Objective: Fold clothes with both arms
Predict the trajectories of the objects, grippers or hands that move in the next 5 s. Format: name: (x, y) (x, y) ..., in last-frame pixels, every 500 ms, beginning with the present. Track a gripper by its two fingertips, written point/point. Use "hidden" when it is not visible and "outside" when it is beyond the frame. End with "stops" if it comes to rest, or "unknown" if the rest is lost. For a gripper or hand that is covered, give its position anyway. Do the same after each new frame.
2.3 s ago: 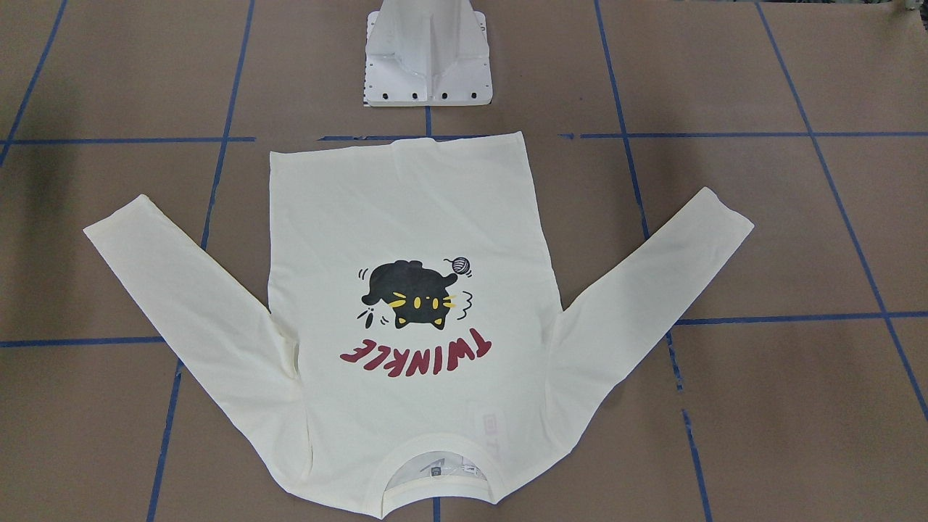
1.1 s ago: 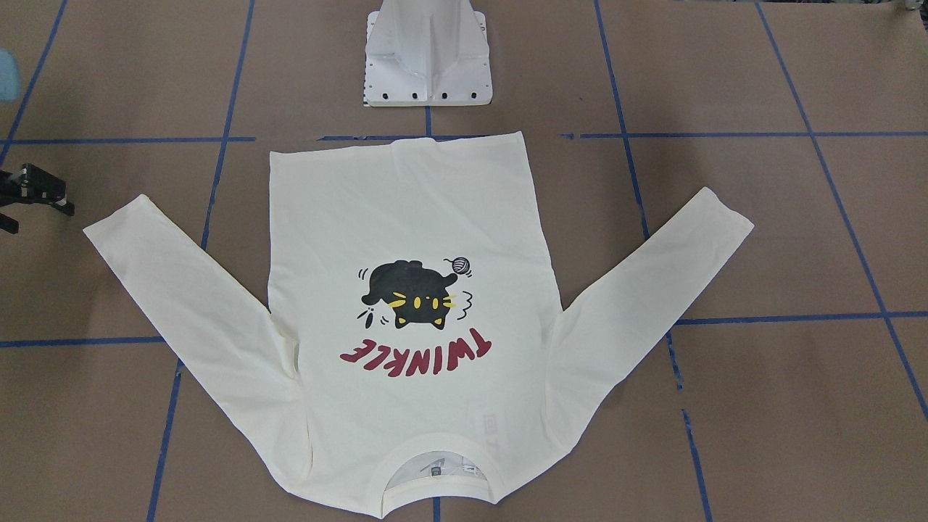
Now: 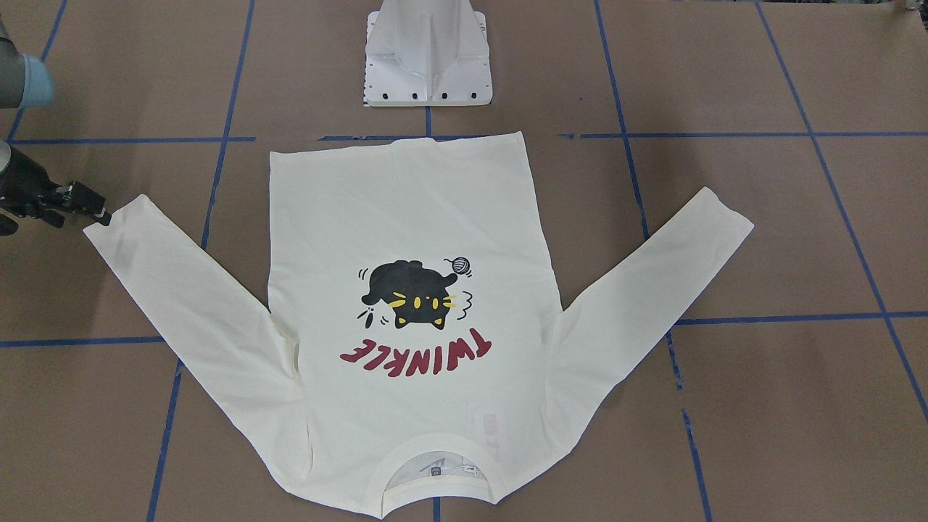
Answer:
cream long-sleeve cat shirt: (418, 328) (418, 328) (418, 328) (419, 328) (421, 328) (430, 329) (442, 331) stops
robot's left gripper: outside outside outside outside outside outside outside outside outside/(887, 197) (804, 223)/(764, 218) (765, 225)/(729, 225)
robot's right gripper: (109, 223)/(66, 225) (116, 228)/(77, 227) (120, 232)/(94, 232) (112, 230)/(107, 230) (135, 225)/(134, 225) (274, 251)/(273, 251) (469, 290)/(468, 289) (579, 275)/(567, 275) (606, 259)/(561, 260) (451, 255)/(402, 255) (355, 237)/(310, 236)

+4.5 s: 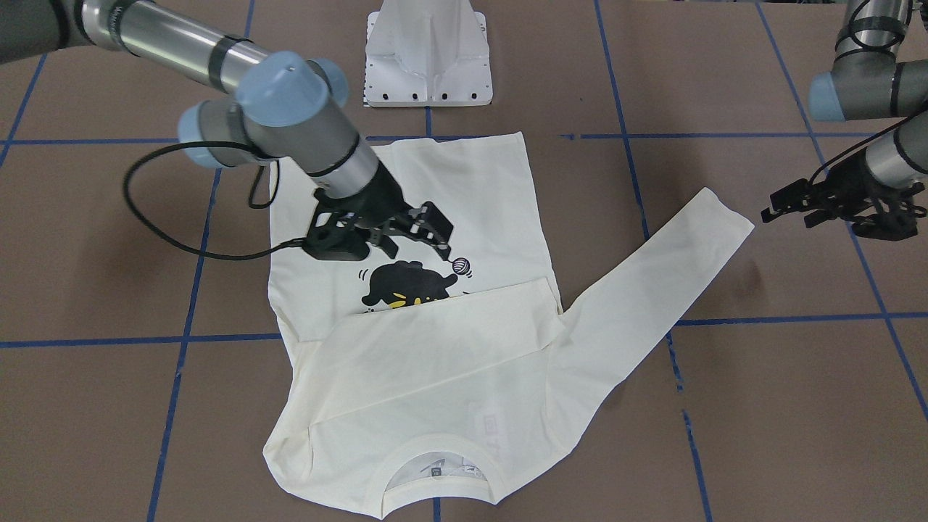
cream long-sleeve cat shirt: (444, 328) (444, 328) (444, 328) (444, 328) (444, 328) (440, 328) (436, 328) (429, 328) (418, 328) stops
robot's left gripper: (800, 223)/(760, 218) (765, 226)/(729, 225) (767, 229)/(735, 229) (761, 228)/(730, 228) (750, 228)/(733, 228) (725, 217)/(724, 217) (640, 202)/(639, 202) (468, 273)/(467, 273) (331, 298)/(329, 298) (319, 292)/(299, 291) (436, 235)/(393, 230)
robot's right gripper: (442, 254)/(393, 254) (354, 237)/(310, 236) (347, 234)/(303, 234) (347, 233)/(303, 232) (346, 229)/(302, 229) (342, 223)/(299, 224) (271, 219)/(229, 221) (185, 219)/(145, 223) (147, 222)/(109, 225) (147, 224)/(108, 227) (265, 209)/(226, 207)

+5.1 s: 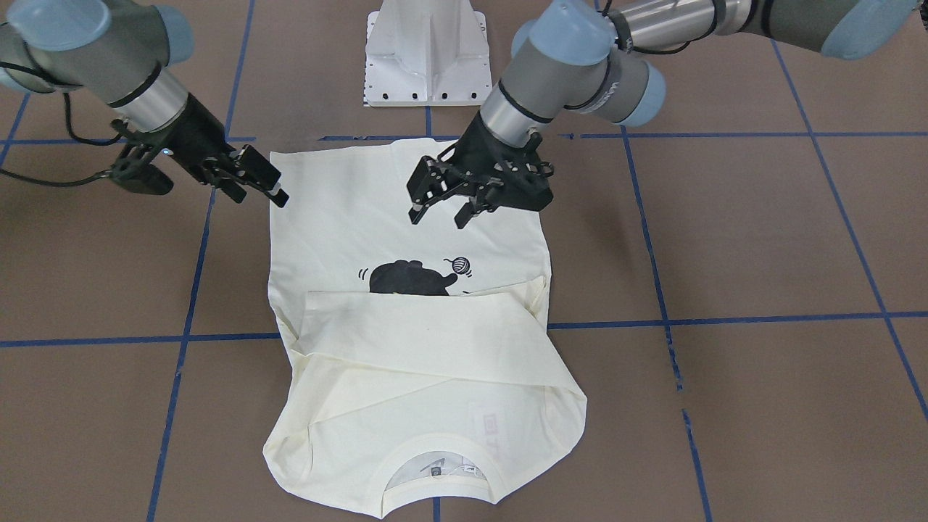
robot's left gripper: (454, 227)/(412, 222) (504, 209)/(463, 202) (506, 211)/(466, 205) (507, 211)/(466, 205) (506, 210)/(465, 205) (510, 163)/(473, 168) (533, 120)/(503, 131) (534, 122)/(510, 133) (532, 126)/(511, 135) (525, 129)/(507, 137) (521, 134)/(513, 138)
robot's right gripper: (283, 204)/(244, 201) (304, 177)/(270, 170) (289, 166)/(261, 158) (282, 165)/(264, 160) (276, 157)/(276, 157) stops

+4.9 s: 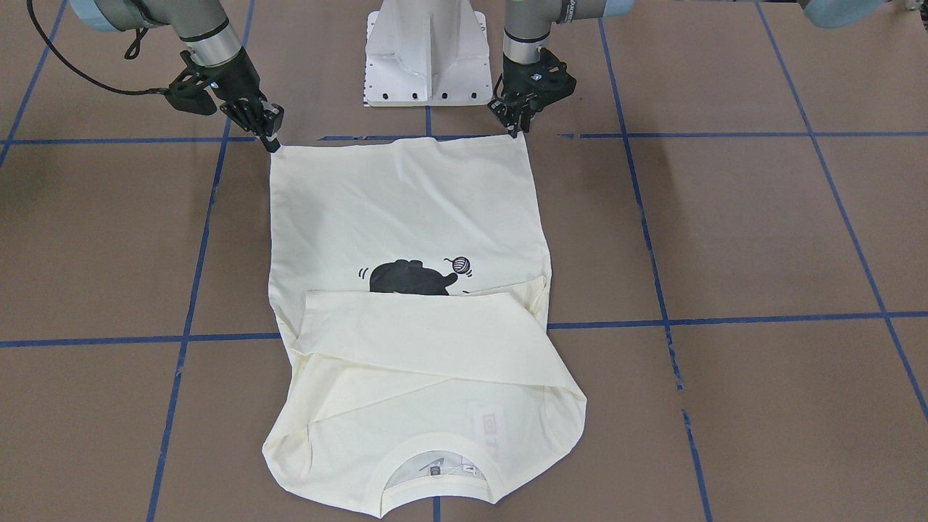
cream long-sleeve cat shirt: (418, 328) (418, 326) (406, 285) (401, 267) (401, 283) (402, 310) (403, 331) stops
robot's left gripper: (523, 133)/(511, 138) (515, 130)/(514, 131) (515, 92)/(515, 92) (515, 80)/(515, 81) (530, 177)/(529, 177) (566, 299)/(566, 299) (574, 355)/(573, 356) (568, 368)/(566, 369) (567, 363)/(550, 370) (568, 348)/(551, 354) (571, 345)/(554, 351)
robot's right gripper: (276, 152)/(276, 152) (278, 148)/(277, 148) (276, 99)/(276, 99) (265, 75)/(264, 75) (258, 171)/(257, 171) (233, 302)/(232, 302) (235, 362)/(234, 362) (245, 371)/(245, 371) (267, 357)/(250, 353) (284, 252)/(251, 245) (290, 236)/(261, 222)

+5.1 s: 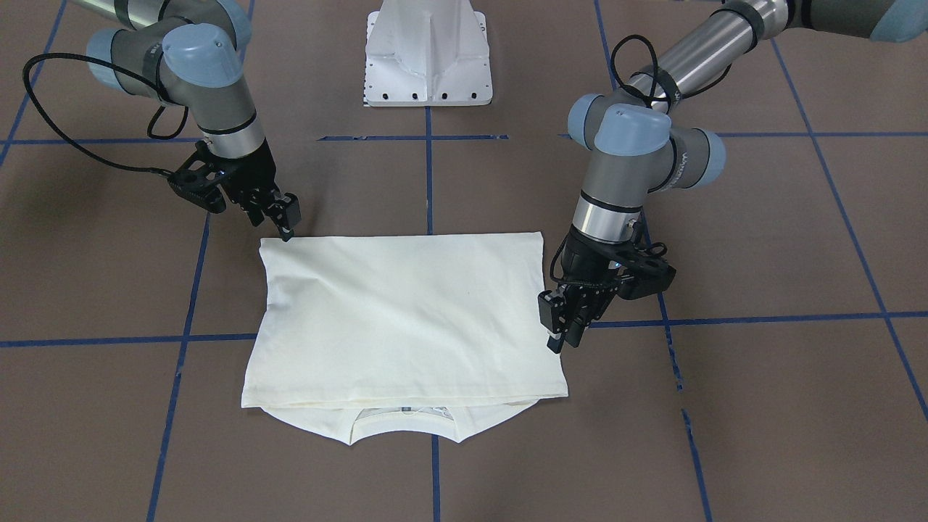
cream long-sleeve cat shirt: (403, 331) (403, 331) (403, 331) (398, 323) (388, 308) (353, 244) (346, 227) stops
robot's left gripper: (571, 345)/(554, 351) (571, 346)/(554, 351) (571, 346)/(553, 351) (570, 346)/(553, 351) (568, 346)/(551, 351) (564, 345)/(547, 350) (529, 304)/(511, 306) (504, 218)/(485, 223) (501, 203)/(479, 212) (500, 212)/(478, 222) (504, 217)/(483, 227)
robot's right gripper: (289, 239)/(261, 225) (278, 263)/(251, 247) (281, 259)/(259, 246) (276, 245)/(275, 245) (270, 207)/(269, 207) (278, 107)/(278, 106) (313, 53)/(295, 50) (304, 95)/(263, 86) (282, 127)/(242, 117) (280, 138)/(241, 126) (281, 140)/(242, 127)

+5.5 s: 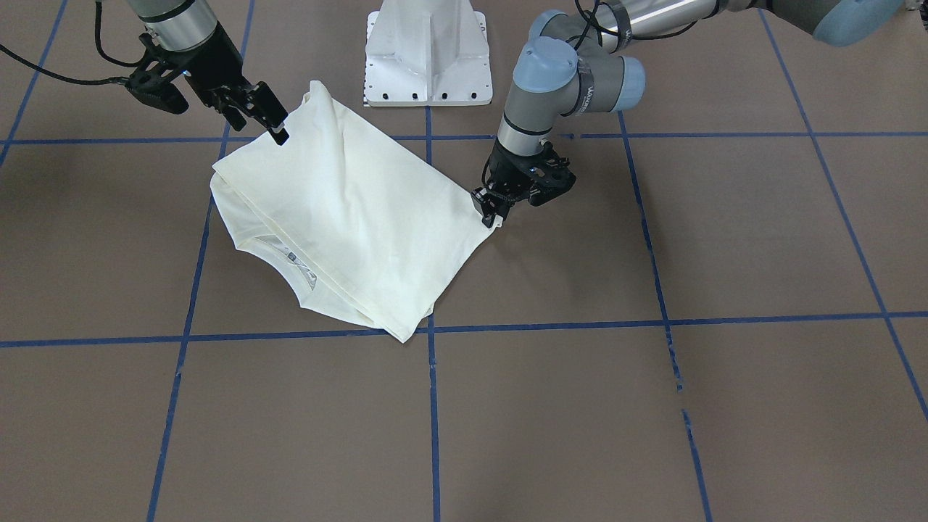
cream long-sleeve cat shirt: (349, 220) (375, 228) (403, 251) (432, 283) (461, 315) stops
robot's left gripper: (499, 220)/(486, 227) (503, 227)/(502, 228) (558, 289)/(556, 289) (557, 401)/(556, 401) (578, 363)/(562, 370) (595, 328)/(577, 333) stops
robot's right gripper: (284, 142)/(245, 130) (284, 143)/(245, 130) (284, 145)/(245, 132) (304, 151)/(265, 139) (372, 160)/(332, 150) (419, 182)/(381, 169) (418, 193)/(392, 183) (407, 188)/(404, 187) (395, 185)/(394, 185) (388, 184)/(387, 184) (395, 189)/(378, 183)

